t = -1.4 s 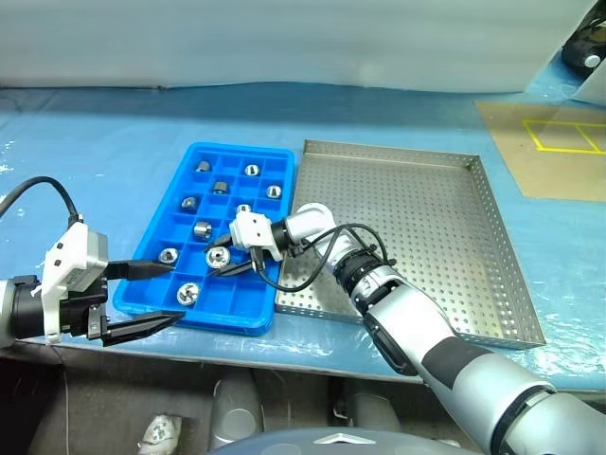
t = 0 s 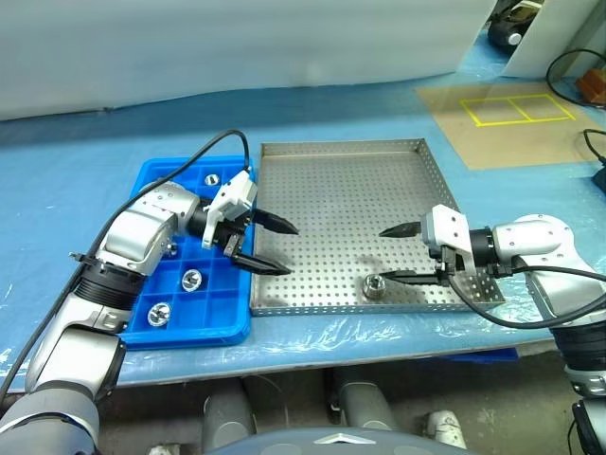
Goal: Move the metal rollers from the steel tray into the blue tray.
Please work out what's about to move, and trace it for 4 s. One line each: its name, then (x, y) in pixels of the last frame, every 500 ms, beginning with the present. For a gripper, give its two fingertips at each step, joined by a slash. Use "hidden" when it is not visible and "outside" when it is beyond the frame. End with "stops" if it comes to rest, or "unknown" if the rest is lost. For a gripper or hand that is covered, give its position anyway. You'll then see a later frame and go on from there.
metal roller: (191, 280) (195, 279) (198, 279) (200, 279) (205, 275) (211, 272) (219, 267) (223, 264) (228, 261)
metal roller: (374, 286) (378, 287) (380, 289) (382, 286) (333, 271) (285, 256) (256, 264) (255, 279) (253, 295)
left gripper: (299, 232)/(292, 272) (293, 240)/(287, 279) (287, 247)/(282, 286) (283, 252)/(278, 292) (251, 246)/(250, 287) (218, 239)/(221, 282) (210, 245)/(214, 288) (218, 239)/(220, 282) (226, 233)/(227, 275)
right gripper: (379, 234)/(378, 275) (372, 254)/(376, 292) (367, 264)/(372, 299) (366, 276)/(369, 301) (316, 262)/(322, 288) (265, 249)/(274, 275) (246, 244)/(253, 272) (272, 226)/(276, 258) (298, 208)/(300, 244)

